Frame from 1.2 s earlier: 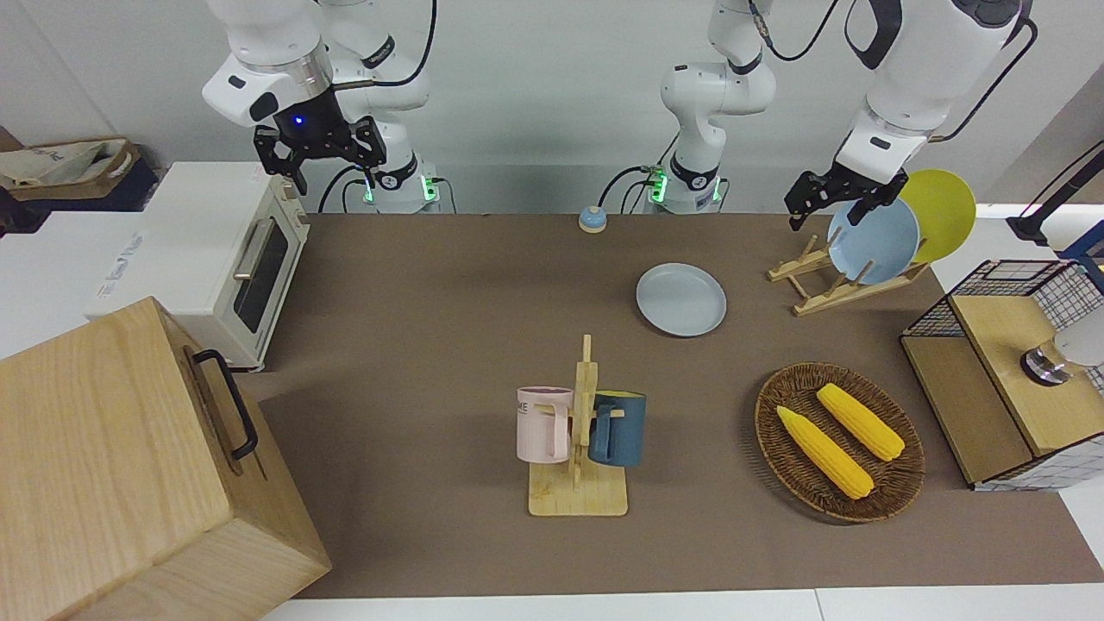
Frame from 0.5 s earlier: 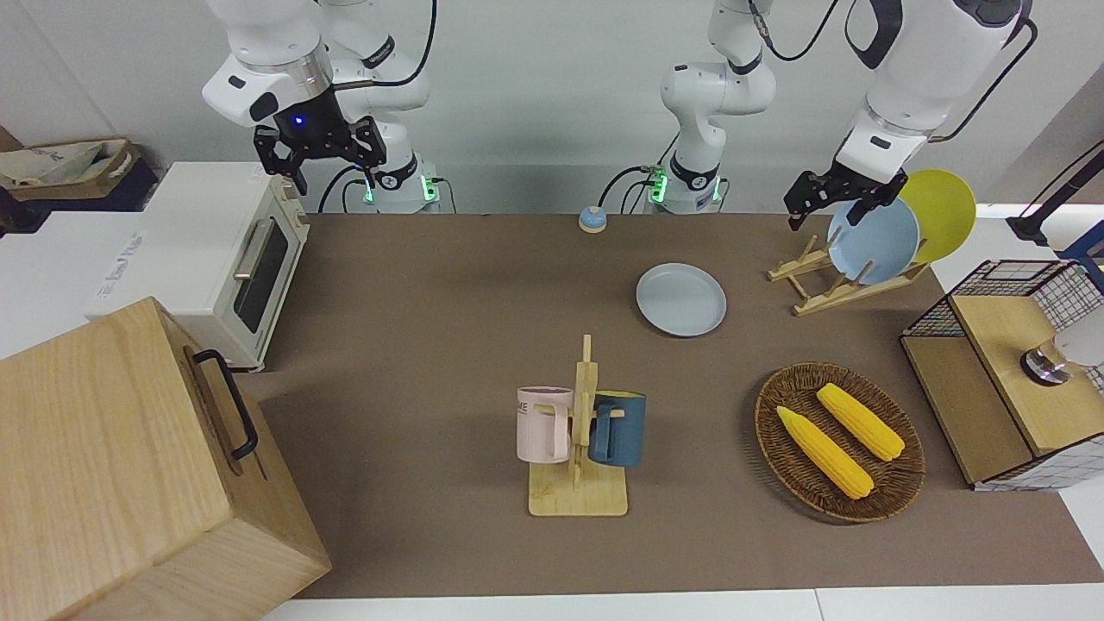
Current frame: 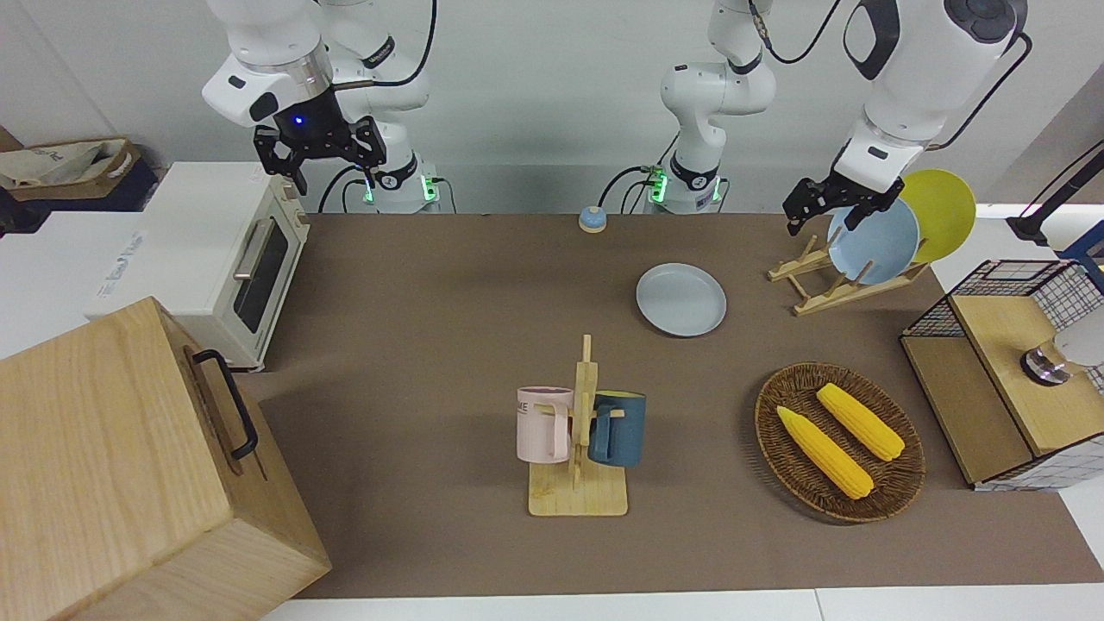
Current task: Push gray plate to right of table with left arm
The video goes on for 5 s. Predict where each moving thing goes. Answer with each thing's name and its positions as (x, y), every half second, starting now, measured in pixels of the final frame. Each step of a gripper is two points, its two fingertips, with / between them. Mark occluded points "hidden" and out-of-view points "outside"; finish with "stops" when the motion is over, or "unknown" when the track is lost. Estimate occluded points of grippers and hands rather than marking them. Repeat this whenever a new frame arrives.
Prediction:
gray plate: (681, 298) (681, 298) (681, 298) (681, 298) (681, 298) (684, 299) (686, 301) (684, 302) (669, 305) (632, 312) (584, 312)
robot's left gripper: (794, 231)/(847, 226) (773, 259)/(821, 254) (744, 275)/(787, 271) (721, 286)/(761, 283) (712, 294)/(750, 291) (719, 300)/(731, 299) (724, 299)/(725, 298) (724, 299)/(725, 298) (706, 300)/(707, 300) (671, 306)/(672, 305) (616, 301)/(617, 300)

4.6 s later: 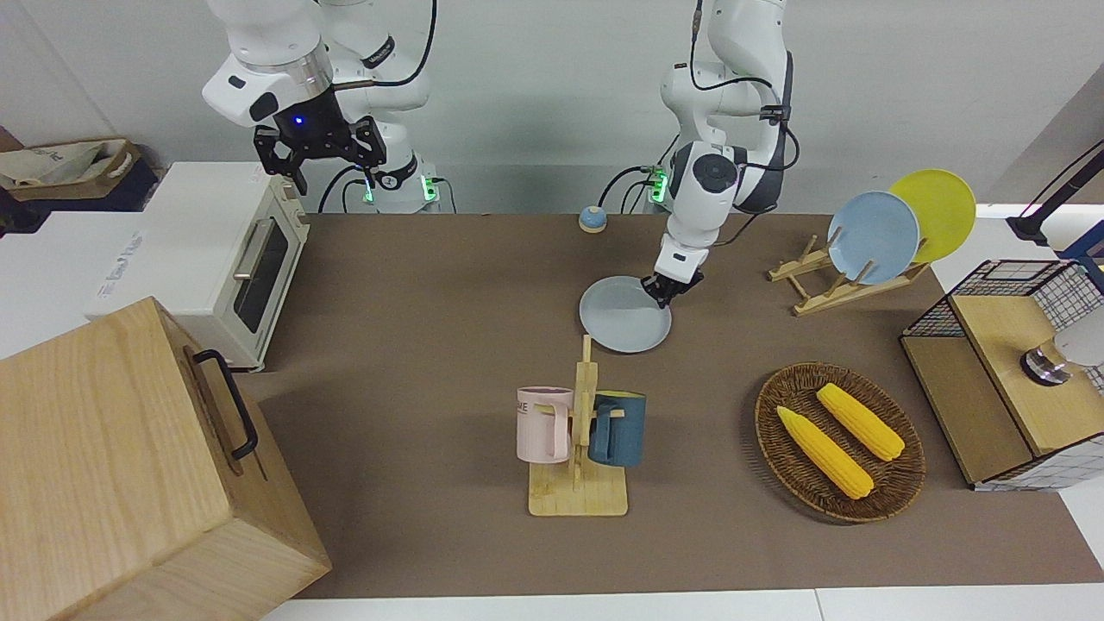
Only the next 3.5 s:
gray plate: (624, 314) (574, 312) (524, 309) (501, 307) stops
robot's left gripper: (662, 305)/(663, 305) (604, 299)/(605, 299) (557, 296)/(558, 296) (537, 295)/(540, 293) (524, 296)/(553, 286) (534, 293)/(574, 281) (608, 291)/(653, 278) (686, 253)/(735, 242)

